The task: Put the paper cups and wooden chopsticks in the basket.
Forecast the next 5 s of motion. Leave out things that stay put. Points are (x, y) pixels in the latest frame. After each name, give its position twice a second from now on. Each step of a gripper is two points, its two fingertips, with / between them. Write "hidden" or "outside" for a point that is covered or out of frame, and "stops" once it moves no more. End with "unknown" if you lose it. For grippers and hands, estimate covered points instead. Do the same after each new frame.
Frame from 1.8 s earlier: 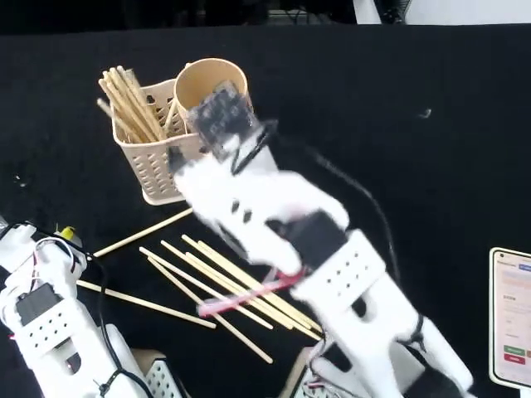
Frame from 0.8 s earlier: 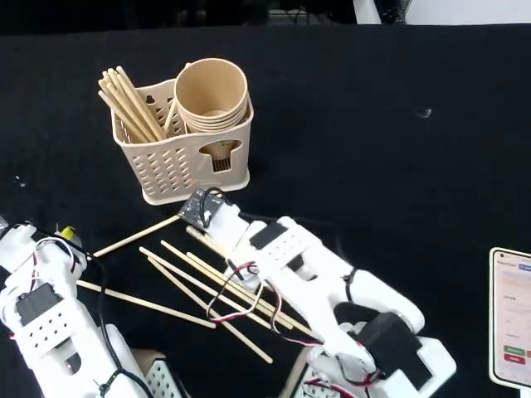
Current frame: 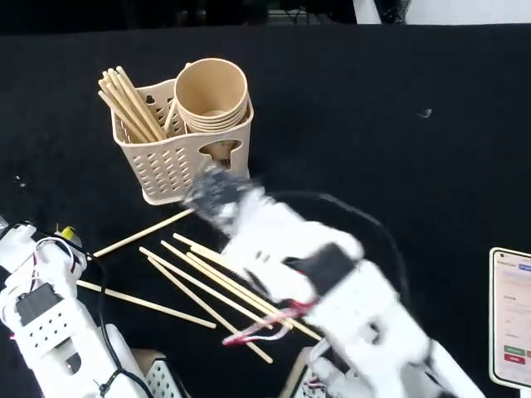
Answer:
wooden chopstick: (241, 274) (243, 272) (244, 265) (215, 221) (168, 136) (124, 52) (132, 77) (140, 102) (144, 117) stops
wooden chopstick: (260, 284) (261, 282) (262, 278) (234, 238) (183, 154) (132, 67) (141, 85) (149, 103) (154, 114) stops
wooden chopstick: (227, 284) (227, 284) (227, 284) (227, 284) (227, 284) (227, 284) (227, 284) (227, 284) (227, 284) (228, 279) (232, 275)
wooden chopstick: (253, 296) (253, 296) (253, 296) (253, 296) (253, 296) (253, 296) (253, 296) (253, 296) (253, 296) (253, 294) (253, 283)
right gripper: (226, 241)/(246, 226) (231, 275)/(251, 258) (235, 269)/(241, 260) (208, 228)/(216, 219) (161, 141)/(172, 131) (121, 65)/(135, 51) (162, 150)/(178, 134) (203, 234)/(221, 216) (218, 289)/(237, 269) (220, 284)/(234, 268) (224, 272)/(231, 264)

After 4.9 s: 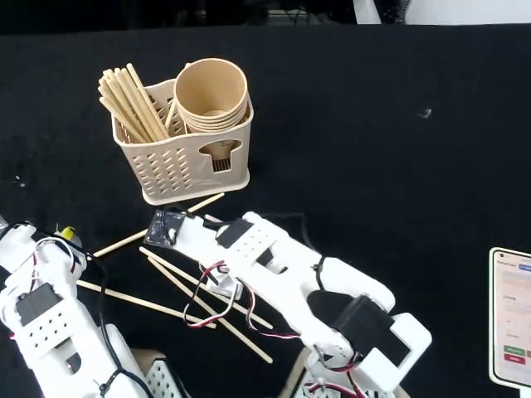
wooden chopstick: (231, 273) (236, 283) (237, 288) (240, 291) (246, 295) (247, 293) (245, 290) (244, 287) (243, 284) (244, 281) (235, 251)
wooden chopstick: (253, 286) (255, 271) (253, 270) (252, 284) (252, 291) (252, 290) (253, 287) (253, 285) (253, 281) (253, 278) (248, 278)
right gripper: (226, 275)/(232, 267) (220, 261)/(226, 252) (216, 262)/(223, 251) (216, 282)/(227, 264) (216, 295)/(228, 274) (218, 294)/(230, 275) (222, 291)/(234, 272) (226, 288)/(238, 268) (226, 283)/(235, 267) (222, 276)/(227, 267) (207, 241)/(213, 234)

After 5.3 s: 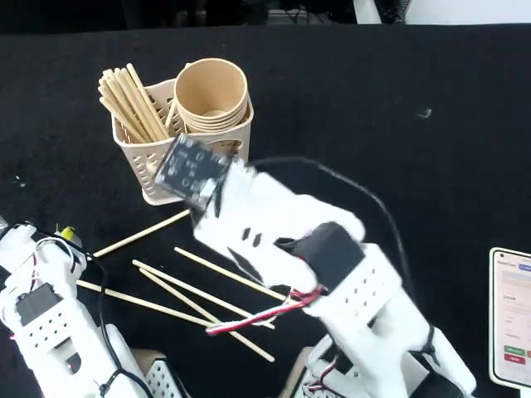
wooden chopstick: (217, 208) (138, 83) (136, 105) (138, 137) stops
wooden chopstick: (243, 279) (243, 279) (243, 279) (243, 279) (241, 276) (236, 267) (230, 259) (171, 164) (140, 130) (137, 147) (137, 147)
right gripper: (192, 195)/(200, 187) (114, 60)/(128, 51) (144, 116)/(160, 105) (207, 227)/(229, 208) (230, 280)/(246, 262) (217, 264)/(229, 251) (205, 248)/(212, 241) (147, 144)/(159, 136) (136, 104)/(157, 91) (167, 156)/(194, 137) (199, 307)/(216, 286)

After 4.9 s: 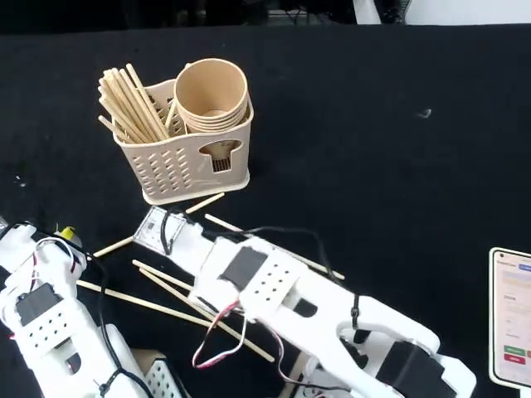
wooden chopstick: (203, 294) (203, 294) (202, 295) (200, 302) (202, 303) (207, 297) (175, 204) (147, 122) (136, 90) (146, 122) (146, 122)
wooden chopstick: (207, 315) (207, 315) (205, 316) (205, 316) (208, 312) (212, 302) (178, 208) (150, 126) (138, 94) (148, 127) (148, 127)
left gripper: (60, 232)/(70, 229) (54, 235)/(64, 231) (52, 235)/(62, 232) stops
right gripper: (202, 306)/(218, 285) (191, 312)/(208, 289) (186, 306)/(200, 287) (183, 307)/(194, 291) (184, 300)/(191, 291) (193, 296)/(200, 288) (167, 210)/(178, 201) (137, 122)/(149, 113) (129, 90)/(147, 77) (154, 179)/(179, 158) (166, 301)/(178, 282)

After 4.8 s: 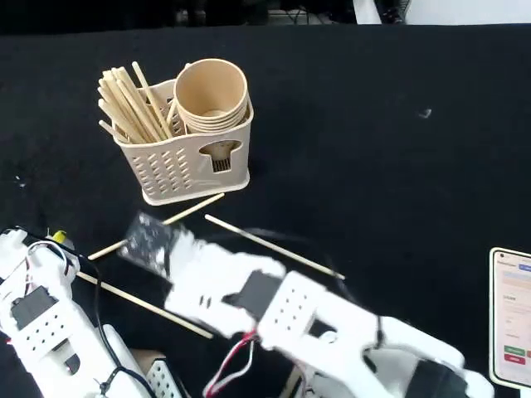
wooden chopstick: (142, 303) (140, 302) (154, 291) (127, 200) (119, 86) (118, 76) (137, 116) (141, 124) stops
wooden chopstick: (275, 247) (275, 247) (275, 247) (275, 247) (275, 247) (275, 247) (275, 247) (275, 247) (275, 247) (270, 264) (252, 265)
left gripper: (52, 235)/(62, 232) (43, 239)/(54, 236) stops
right gripper: (168, 294)/(182, 272) (163, 311)/(172, 296) (165, 301)/(171, 294) (155, 234)/(165, 224) (135, 132)/(147, 123) (121, 88)/(133, 79) (145, 99)/(169, 82) (234, 218)/(259, 199) (260, 260)/(280, 238) (261, 270)/(270, 258) (245, 267)/(252, 260)

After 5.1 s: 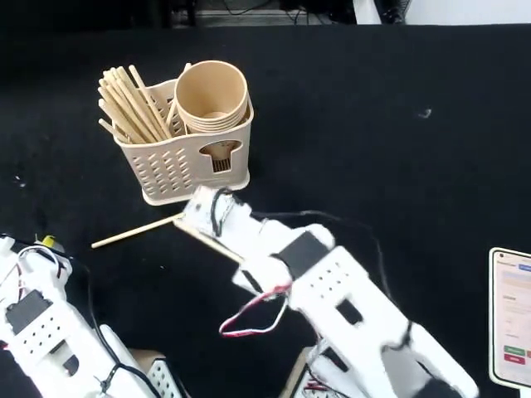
wooden chopstick: (247, 265) (164, 177) (155, 156) (146, 135) (143, 126) stops
wooden chopstick: (162, 221) (162, 221) (162, 221) (162, 221) (162, 221) (162, 221) (162, 221) (175, 238) (195, 265) stops
left gripper: (40, 240)/(51, 237) (40, 240)/(51, 237) (54, 240)/(65, 237) (67, 240)/(79, 238) (115, 256)/(128, 257) (116, 257)/(138, 258) (88, 236)/(117, 228) (101, 249)/(127, 245) (119, 282)/(142, 292) (153, 286)/(176, 298) (177, 271)/(200, 282)
right gripper: (241, 266)/(248, 260) (170, 197)/(182, 186) (182, 176)/(201, 163) (194, 156)/(220, 140) (260, 187)/(290, 176) (299, 221)/(329, 213) (299, 226)/(328, 218) stops

